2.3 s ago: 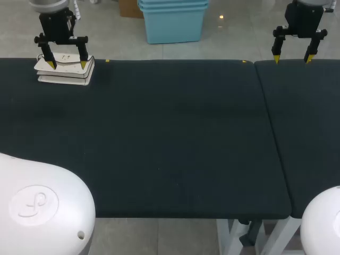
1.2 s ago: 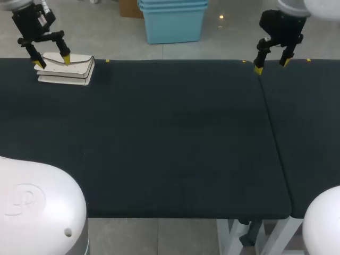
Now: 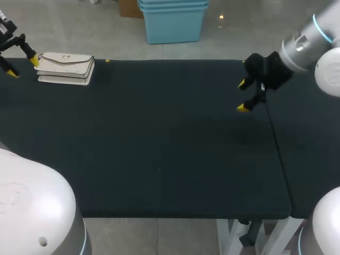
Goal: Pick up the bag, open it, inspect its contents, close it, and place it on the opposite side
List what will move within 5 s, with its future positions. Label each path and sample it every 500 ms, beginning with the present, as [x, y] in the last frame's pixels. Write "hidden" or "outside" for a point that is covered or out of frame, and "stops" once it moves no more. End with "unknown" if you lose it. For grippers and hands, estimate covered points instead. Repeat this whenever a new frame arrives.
white handbag: [65, 69] [65, 69] [65, 69] [65, 69] [65, 69] [65, 69] [67, 76] [68, 76] [69, 76] [82, 91] [94, 102]
robot's left gripper: [25, 68] [22, 69] [20, 66] [28, 65] [37, 60] [40, 59] [40, 68] [41, 71] [43, 74] [56, 85] [70, 92]

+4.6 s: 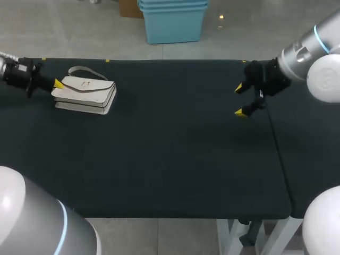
white handbag: [84, 94] [96, 104] [103, 108] [113, 112] [133, 111] [151, 109] [162, 111] [172, 113] [181, 114] [189, 112] [190, 112]
robot's left gripper: [60, 88] [71, 92] [78, 94] [84, 100] [109, 101] [126, 104] [141, 106] [147, 108] [155, 109] [163, 107] [159, 101]

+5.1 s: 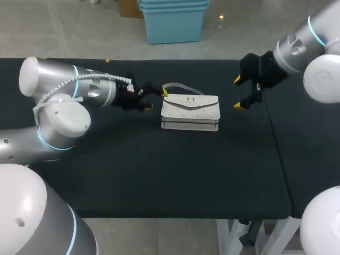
robot's left gripper: [157, 100] [143, 89] [133, 87] [133, 84] [134, 81] [137, 80] [140, 82] [143, 86] [146, 87] [147, 89] [161, 92]
robot's right gripper: [239, 93] [228, 95] [217, 104] [216, 103] [207, 110] [209, 114] [209, 114] [210, 115] [207, 117] stops

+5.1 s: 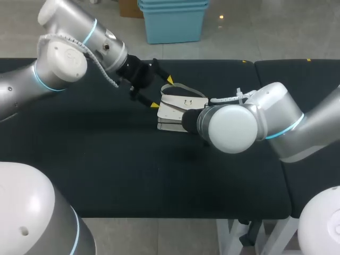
robot's left gripper: [163, 93] [173, 99] [178, 98] [177, 91] [174, 83] [174, 87] [179, 91] [181, 91] stops

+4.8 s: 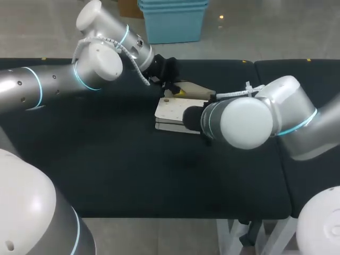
white handbag: [185, 110] [184, 108] [184, 105] [183, 102] [182, 100] [183, 98] [185, 96] [186, 97] [186, 99] [184, 100] [181, 100]
robot's left gripper: [182, 90] [182, 86] [178, 78] [175, 75] [177, 72] [178, 69] [180, 66] [182, 68] [181, 69] [181, 69] [178, 71]
robot's right gripper: [205, 118] [207, 108] [205, 100] [205, 93] [204, 80] [200, 80] [198, 88] [199, 92] [199, 91] [199, 97] [196, 102]

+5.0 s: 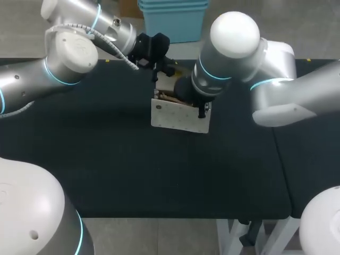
robot's right gripper: [196, 102] [191, 96] [194, 98] [196, 101] [196, 105] [196, 105] [196, 105] [196, 105] [196, 104] [196, 93] [201, 93]

